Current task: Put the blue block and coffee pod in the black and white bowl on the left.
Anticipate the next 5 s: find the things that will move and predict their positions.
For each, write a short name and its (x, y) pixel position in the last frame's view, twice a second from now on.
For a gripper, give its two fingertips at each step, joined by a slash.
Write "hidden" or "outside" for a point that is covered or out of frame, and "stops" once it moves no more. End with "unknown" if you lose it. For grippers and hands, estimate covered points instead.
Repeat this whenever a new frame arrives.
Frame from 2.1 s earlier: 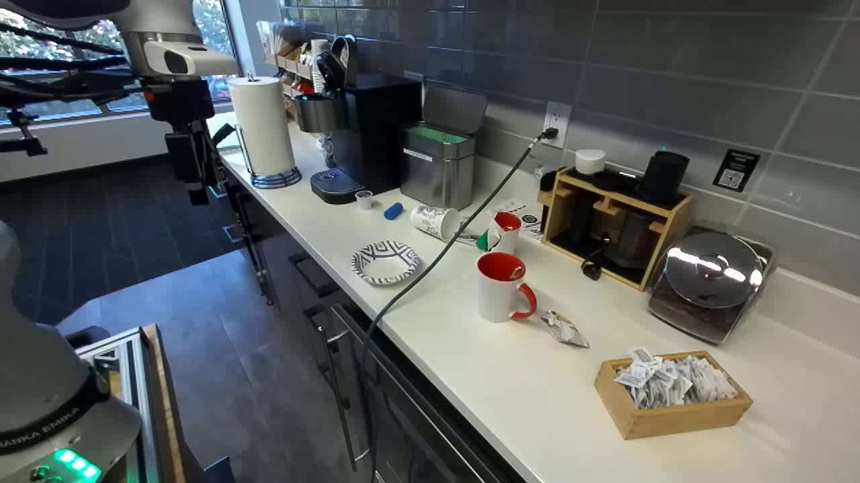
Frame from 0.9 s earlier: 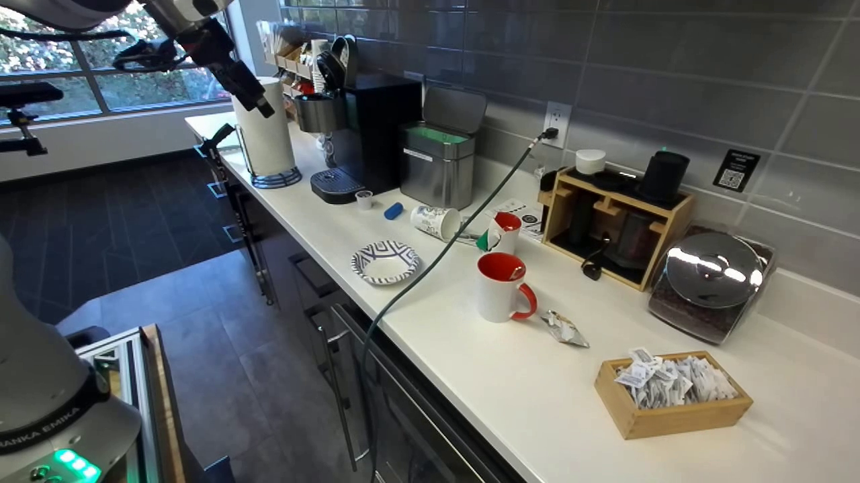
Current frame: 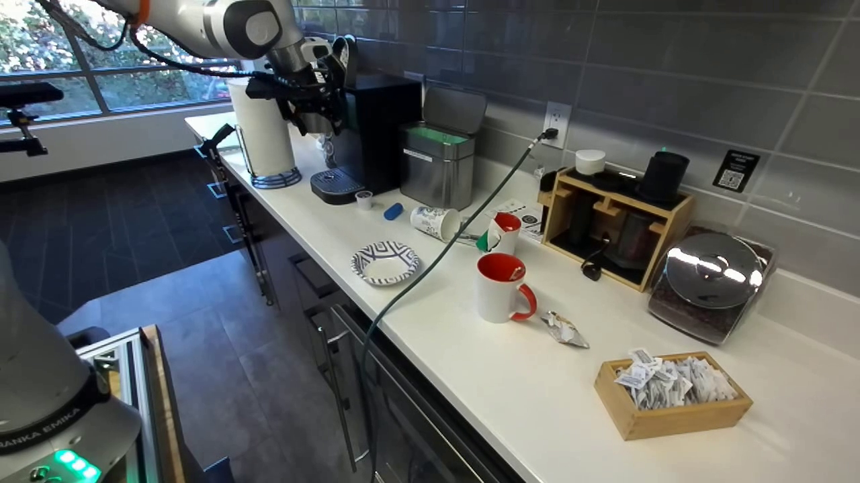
blue block: (392, 211) (392, 211) (392, 211) (392, 211) (392, 211) (392, 211) (392, 211) (391, 211) (387, 215) (378, 226) (376, 232)
gripper: (338, 134)/(307, 135) (338, 140)/(307, 141) (355, 189)/(327, 187) (381, 195)/(352, 191) (388, 192)/(359, 188) (392, 201)/(366, 198) (402, 210)/(382, 206) (398, 213)/(389, 211) (396, 214)/(386, 212) (385, 235)/(373, 231) (378, 235)/(367, 228)

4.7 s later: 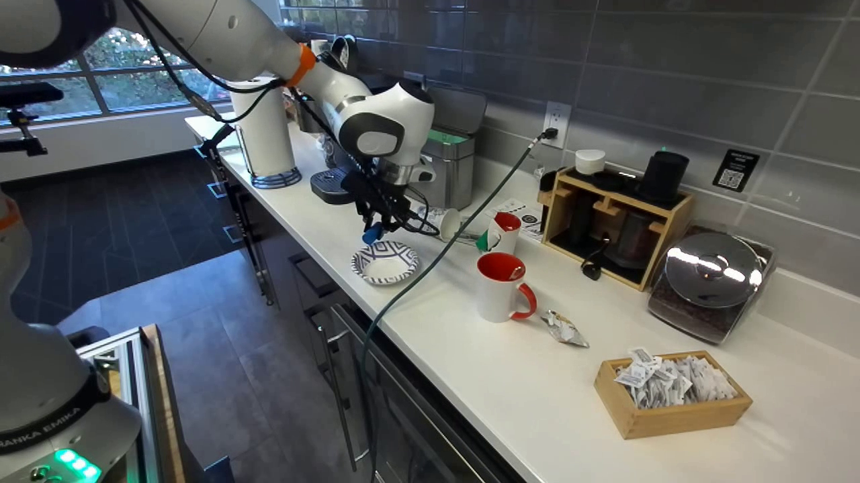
black and white patterned bowl: (384, 262) (384, 262) (384, 262) (383, 256) (381, 250) (379, 246) stops
gripper: (380, 239)/(369, 233) (386, 237)/(376, 230) (390, 252)/(381, 246) (383, 263)/(375, 256) (377, 256)/(370, 250) (387, 249)/(375, 237) (392, 241)/(374, 223) (379, 205)/(354, 189) (356, 183)/(330, 173) (368, 184)/(343, 179) (380, 189)/(356, 186)

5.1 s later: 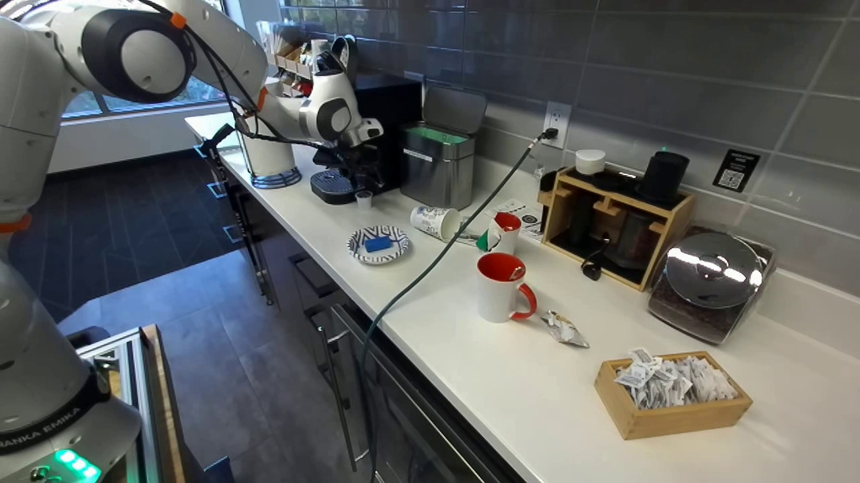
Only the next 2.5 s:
small white coffee pod: (364, 199) (366, 200) (368, 203) (383, 207) (378, 231) (375, 241)
gripper: (381, 192)/(357, 189) (380, 199)/(365, 197) (376, 201)/(363, 199) (396, 207)/(383, 202) (390, 234)/(376, 224) (388, 242)/(375, 233)

